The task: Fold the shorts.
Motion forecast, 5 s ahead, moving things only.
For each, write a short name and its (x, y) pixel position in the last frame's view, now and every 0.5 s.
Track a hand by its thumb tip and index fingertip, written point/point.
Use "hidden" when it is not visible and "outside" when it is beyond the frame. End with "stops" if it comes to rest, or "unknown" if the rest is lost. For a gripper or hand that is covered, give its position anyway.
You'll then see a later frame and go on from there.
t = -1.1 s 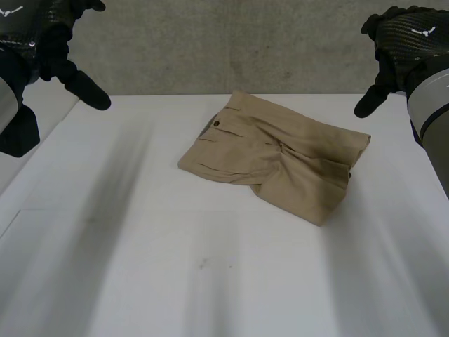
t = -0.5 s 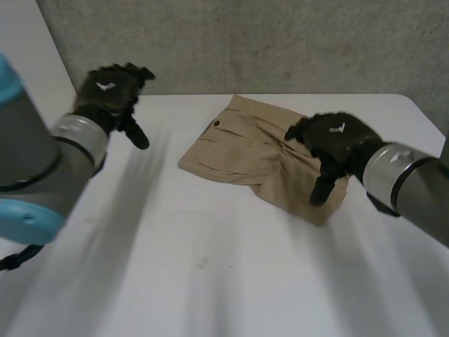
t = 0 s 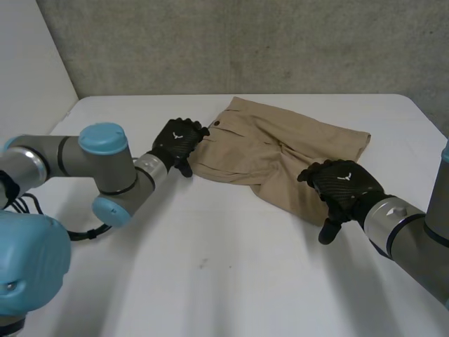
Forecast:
tan shorts: (278, 154) (278, 154) (276, 157) (122, 148) (150, 168) (177, 188) (197, 197) (215, 180) (236, 167) (232, 194) (232, 194)
left robot hand: (189, 175)/(207, 133) (192, 170)/(203, 142) (189, 168)/(202, 145) (72, 30)/(71, 8) (96, 143)/(105, 101) (120, 255)/(138, 193) (137, 292)/(154, 238) (132, 191)/(143, 159) (111, 69)/(119, 34) (153, 146)/(162, 83) (181, 336)/(203, 278)
right robot hand: (324, 240)/(300, 178) (326, 239)/(302, 179) (326, 239)/(302, 179) (326, 241)/(302, 179) (315, 231)/(290, 183) (304, 221)/(279, 188) (300, 211)/(276, 184) (320, 170)/(299, 137) (346, 82)/(329, 44) (323, 174)/(299, 124) (346, 240)/(314, 198)

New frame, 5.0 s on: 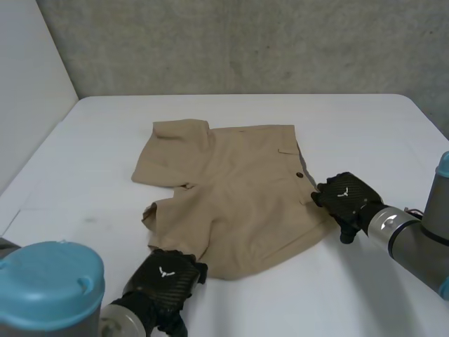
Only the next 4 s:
tan shorts: (232, 194) (227, 194) (229, 197) (239, 212) (254, 226) (268, 187) (265, 187) (263, 192) (261, 198)
left robot hand: (181, 336)/(203, 278) (156, 278)/(169, 231) (149, 262)/(162, 226) (142, 274)/(160, 240) (146, 255)/(170, 224) (199, 148)/(206, 112) (171, 194)/(188, 136) (175, 179)/(191, 115) (179, 164)/(193, 95)
right robot hand: (346, 240)/(314, 198) (337, 234)/(312, 206) (340, 235)/(318, 207) (356, 259)/(329, 231) (369, 263)/(339, 234) (354, 169)/(338, 126) (347, 246)/(329, 194) (305, 231)/(278, 178) (264, 215)/(227, 162)

